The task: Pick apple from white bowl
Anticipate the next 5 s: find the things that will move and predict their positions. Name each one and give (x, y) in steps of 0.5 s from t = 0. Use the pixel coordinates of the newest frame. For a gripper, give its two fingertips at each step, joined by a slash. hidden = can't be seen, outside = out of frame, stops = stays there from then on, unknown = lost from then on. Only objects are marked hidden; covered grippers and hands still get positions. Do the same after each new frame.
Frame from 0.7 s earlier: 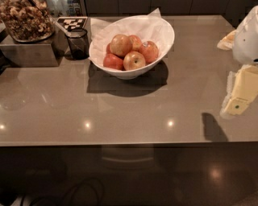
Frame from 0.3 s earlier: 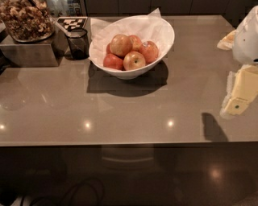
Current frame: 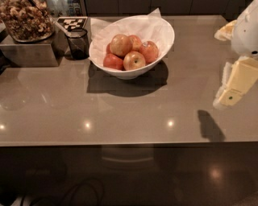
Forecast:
robot gripper: (218, 105)/(216, 36) (204, 76)/(207, 13) (193, 61)/(200, 5) (185, 53)/(194, 3) (172, 46)/(187, 4) (162, 40)/(175, 6) (151, 38)/(161, 11) (139, 38)/(146, 16) (130, 38)/(135, 19) (124, 39)/(128, 20) (119, 40)/(125, 21)

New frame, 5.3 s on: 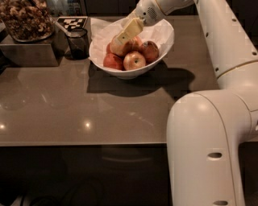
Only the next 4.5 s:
red-yellow apple: (121, 45) (121, 45) (121, 45) (121, 45) (121, 45) (121, 45) (121, 45) (122, 44) (122, 43) (135, 39)
robot gripper: (117, 42)/(122, 24) (117, 43)/(121, 25) (117, 43)/(122, 26) (118, 45)/(124, 28) (121, 49)/(126, 31) (120, 51)/(125, 33) (119, 52)/(124, 36) (118, 52)/(123, 37) (119, 51)/(123, 37) (133, 46)/(137, 32)

